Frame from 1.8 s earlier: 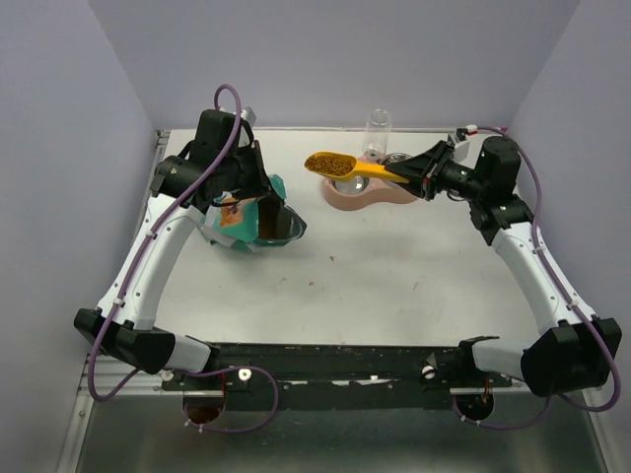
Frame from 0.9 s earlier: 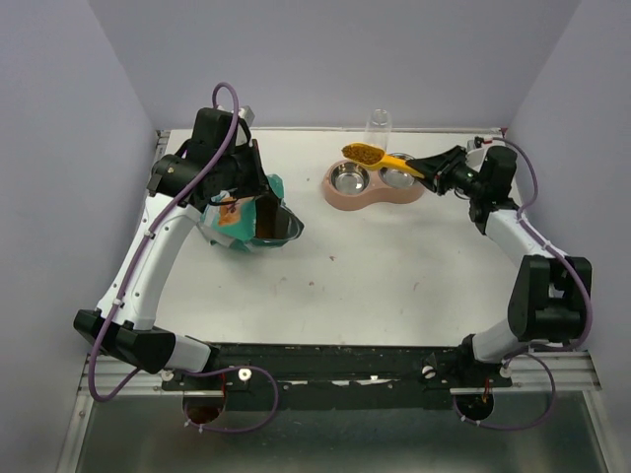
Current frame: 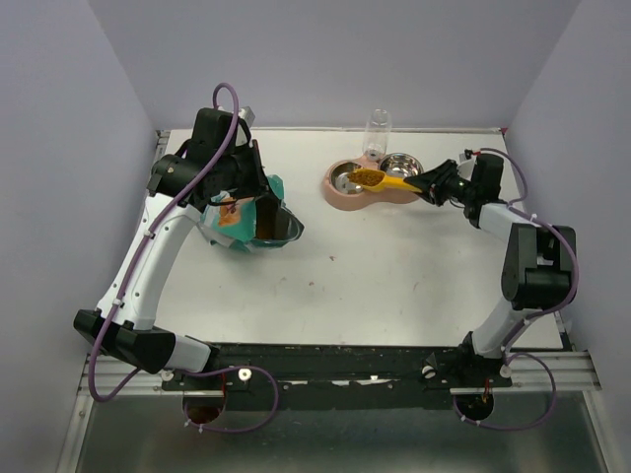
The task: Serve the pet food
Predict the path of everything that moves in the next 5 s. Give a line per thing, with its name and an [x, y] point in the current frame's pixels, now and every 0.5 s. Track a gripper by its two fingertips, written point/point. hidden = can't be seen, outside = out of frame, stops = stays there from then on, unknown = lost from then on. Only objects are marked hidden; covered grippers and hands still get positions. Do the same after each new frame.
yellow plastic scoop: [381, 181] [385, 177] [385, 173] [381, 173] [378, 170] [374, 167] [373, 167] [372, 168] [356, 174] [341, 181] [321, 190]
robot's left gripper: [273, 188]/[273, 188] [272, 188]/[272, 188] [272, 188]/[272, 188] [271, 187]/[271, 187] [271, 187]/[271, 187] [270, 187]/[270, 187] [270, 187]/[270, 187] [270, 186]/[270, 186] [271, 182]/[271, 182] [274, 175]/[274, 175] [275, 172]/[275, 172]
robot's right gripper: [406, 181]/[408, 186] [409, 175]/[411, 180] [407, 170]/[410, 174] [396, 164]/[400, 168] [387, 161]/[393, 163] [376, 160]/[383, 161] [378, 159]/[384, 160] [378, 157]/[385, 158] [378, 161]/[384, 164] [385, 172]/[387, 173] [353, 195]/[356, 196]

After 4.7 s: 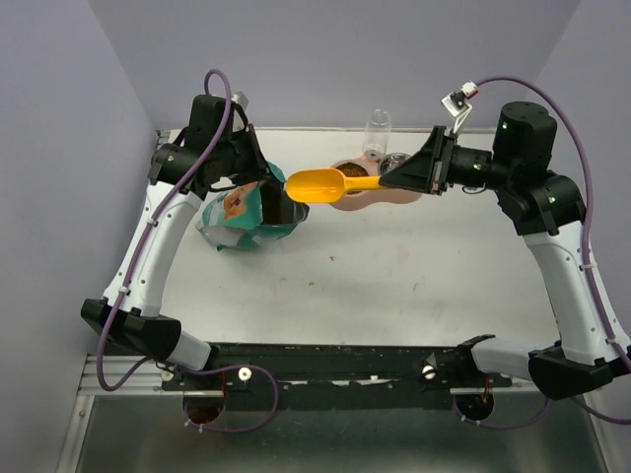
yellow plastic scoop: [334, 184] [312, 194] [289, 204] [273, 206] hidden hidden hidden [286, 210] [297, 211] [303, 212] [307, 210]
teal pet food bag: [250, 212] [251, 212] [251, 212] [252, 212] [252, 213] [249, 217] [247, 223] [250, 224] [253, 225] [256, 225] [258, 225]
robot's left gripper: [274, 172]/[274, 172] [275, 172]/[275, 172] [276, 172]/[276, 172] [279, 173]/[279, 173] [281, 174]/[281, 174] [281, 174]/[281, 174] [283, 182]/[283, 182] stops
robot's right gripper: [381, 180]/[383, 181] [346, 190]/[350, 192] [318, 197]/[324, 198] [285, 207]/[292, 206] [278, 215]/[285, 213] [267, 207]/[273, 207] [273, 215]/[277, 216] [306, 209]/[308, 211] [324, 209]/[325, 212] [330, 210]/[331, 213] [336, 206]/[337, 209]

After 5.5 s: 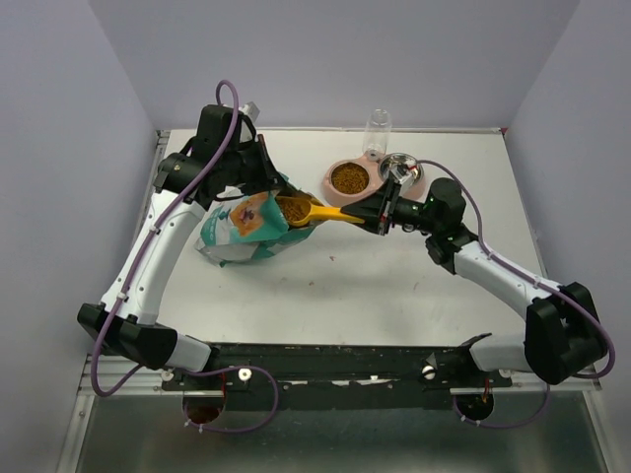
yellow plastic scoop: [311, 212] [310, 212] [309, 211] [309, 210] [309, 211] [318, 209] [326, 209] [333, 204] [348, 193] [369, 168] [395, 158]
robot's right gripper: [343, 209]/[343, 214] [341, 209]/[341, 214] [336, 210]/[336, 215] [336, 207]/[336, 212] [340, 207]/[340, 212] [356, 206]/[356, 210] [366, 204]/[365, 209] [374, 203]/[373, 207] [391, 198]/[390, 202] [413, 171]/[411, 176] [431, 164]/[429, 169]

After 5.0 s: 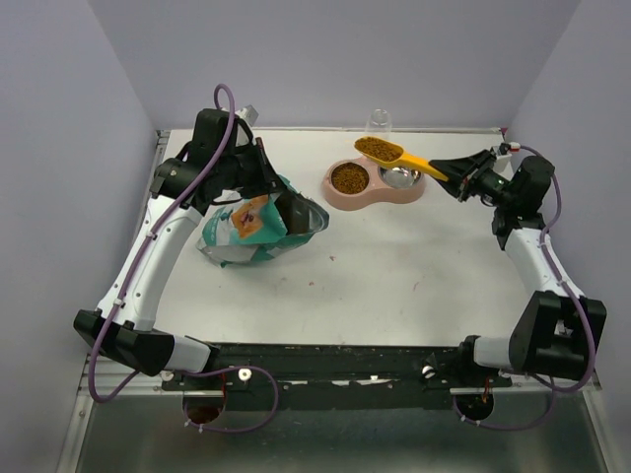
yellow plastic scoop: [395, 158] [417, 166] [430, 170] [431, 177] [433, 174] [431, 170] [426, 166] [424, 162] [424, 162] [418, 168] [401, 181]
robot's right gripper: [431, 164]/[429, 169] [447, 172]/[446, 177] [456, 174]/[456, 179] [456, 178]/[456, 183] [456, 172]/[458, 177] [450, 166]/[452, 170] [440, 155]/[444, 159] [430, 158]/[436, 161] [428, 154]/[435, 156] [425, 153]/[431, 155] [431, 157]/[436, 161]

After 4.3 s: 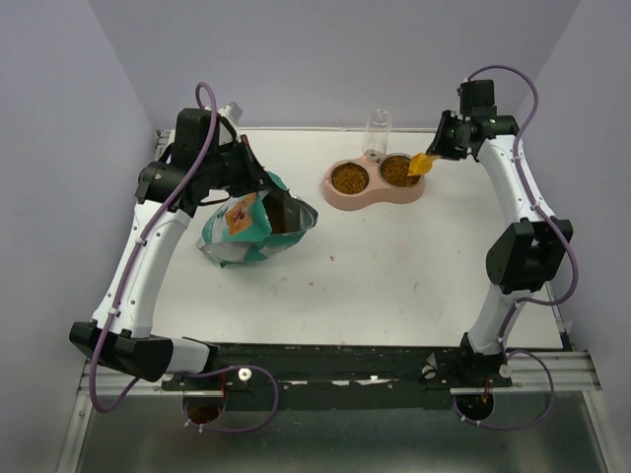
yellow plastic scoop: [424, 163] [408, 176] [392, 189] [372, 207] [367, 233] [369, 241] [369, 239] [373, 234] [376, 230] [376, 230] hidden
robot's right gripper: [428, 153]/[435, 155] [430, 160]/[435, 163] [427, 162]/[432, 165] [399, 200]/[401, 205] [393, 228]/[395, 232] [398, 240]/[399, 243] [398, 244]/[403, 252] [414, 226]/[431, 240] [358, 183]/[375, 184] [274, 211]/[291, 201] [281, 207]/[281, 207]

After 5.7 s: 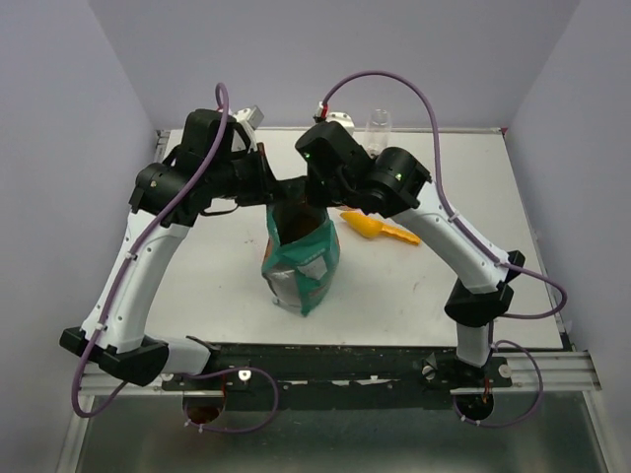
teal pet food bag: [300, 251] [310, 257] [310, 254] [310, 254] [309, 250] [311, 249] [312, 246] [312, 244] [311, 244] [309, 246] [313, 251]
robot's left gripper: [286, 194]/[286, 194] [264, 188]/[295, 195] [295, 228]/[327, 235] [315, 219]/[337, 222] [291, 233]/[320, 235] [314, 224]/[325, 225] [304, 225]/[304, 225] [273, 216]/[312, 222] [298, 216]/[301, 216] [288, 231]/[288, 231] [280, 239]/[280, 239]
robot's right gripper: [309, 192]/[309, 192] [309, 183]/[309, 183] [312, 178]/[312, 178] [313, 177]/[313, 177] [318, 174]/[318, 174] [321, 171]/[321, 171] [334, 169]/[334, 169] [334, 169]/[334, 169] [333, 168]/[333, 168] [323, 166]/[354, 159] [332, 170]/[347, 150]

